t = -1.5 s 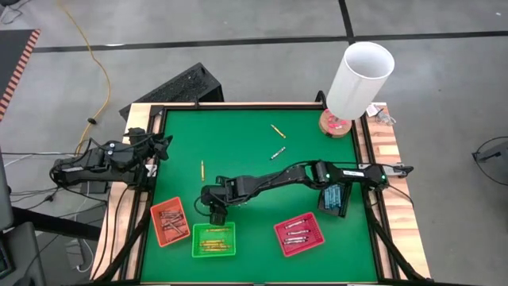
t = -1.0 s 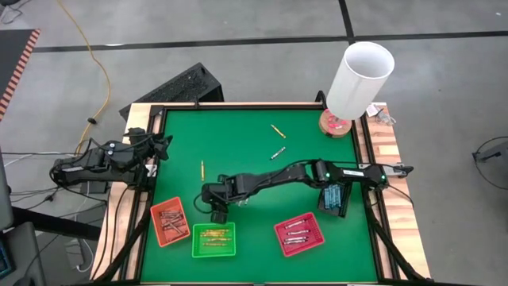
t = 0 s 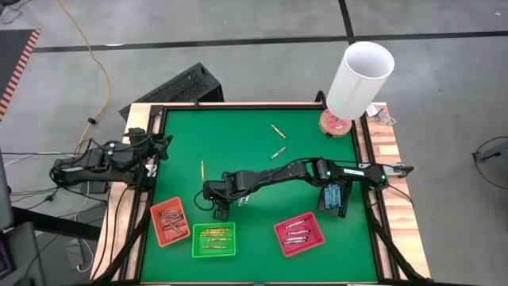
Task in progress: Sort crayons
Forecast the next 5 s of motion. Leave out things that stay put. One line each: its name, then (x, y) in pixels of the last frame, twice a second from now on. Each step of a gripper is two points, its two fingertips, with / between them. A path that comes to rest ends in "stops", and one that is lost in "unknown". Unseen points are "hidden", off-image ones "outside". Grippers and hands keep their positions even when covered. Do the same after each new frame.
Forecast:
yellow crayon: hidden hidden (200, 195) (200, 217) (204, 231) (207, 233) (210, 232) stops
robot's right gripper: (221, 197)/(221, 197) (220, 191)/(220, 191) (211, 193)/(211, 193) (209, 218)/(209, 218) (214, 231)/(214, 231) (216, 235)/(216, 235) stops

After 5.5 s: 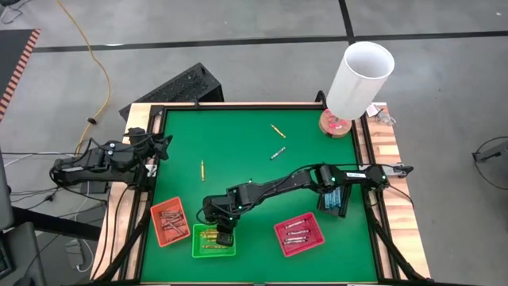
robot's right gripper: (219, 237)/(219, 236) (219, 239)/(219, 236) (215, 232)/(215, 229) (195, 179)/(196, 177) (194, 164)/(196, 161) (198, 159)/(200, 156) (199, 165)/(205, 158) (202, 171)/(207, 163) (208, 171)/(214, 164) (200, 172)/(206, 165) (199, 170)/(205, 163)

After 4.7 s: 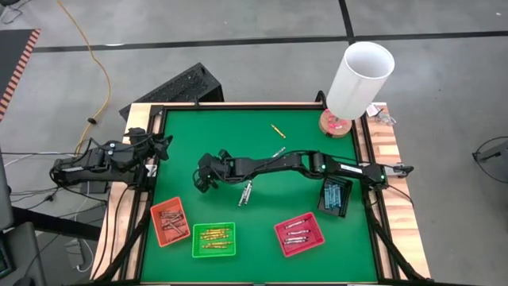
yellow crayon: hidden hidden hidden hidden hidden hidden hidden (203, 199) (208, 213) (212, 227) (214, 233)
robot's right gripper: (199, 171)/(205, 164) (200, 171)/(206, 164) (205, 173)/(210, 166) (215, 175)/(219, 171) (220, 178)/(222, 175) (222, 178)/(222, 178) (218, 180)/(218, 180) (211, 203)/(211, 203) (216, 228)/(216, 228) (222, 238)/(222, 238) (221, 232)/(221, 232)

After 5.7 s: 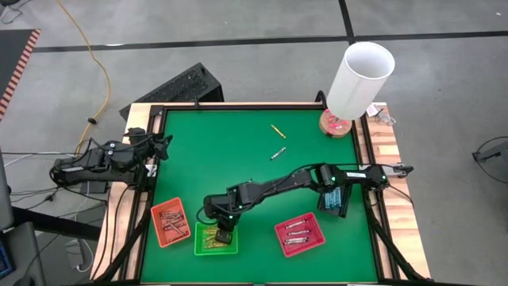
robot's right gripper: (221, 234)/(221, 234) (219, 235)/(220, 233) (215, 233)/(216, 230) (218, 197)/(218, 194) (260, 149)/(261, 146) (281, 132)/(281, 129) (290, 131)/(291, 128) (281, 131)/(286, 125) (277, 135)/(283, 128) (282, 136)/(284, 133) (283, 135)/(283, 135)

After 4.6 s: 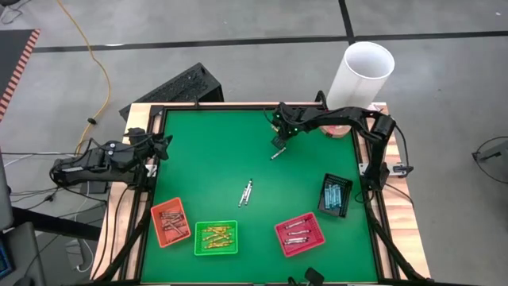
yellow crayon: (278, 131) (275, 131) (256, 137) (228, 164) (216, 191) (213, 211) (212, 227) stops
robot's right gripper: (283, 135)/(284, 134) (282, 135)/(282, 134) (260, 135)/(260, 135) (234, 164)/(234, 164) (220, 203)/(220, 203) (218, 220)/(218, 219) (218, 231)/(218, 231) (222, 231)/(222, 231) (223, 230)/(223, 230) (219, 232)/(219, 232) (219, 233)/(219, 233)

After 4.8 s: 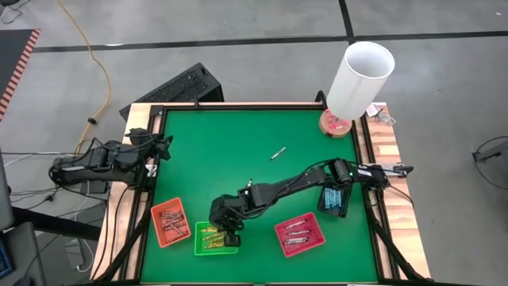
robot's right gripper: (218, 232)/(218, 232) (219, 233)/(219, 233) (220, 237)/(220, 237) (219, 237)/(219, 236) (219, 238)/(219, 236) (218, 238)/(218, 235) (223, 216)/(223, 212) (263, 169)/(262, 165) (273, 145)/(273, 142) (294, 146)/(294, 143) (285, 144)/(285, 141)

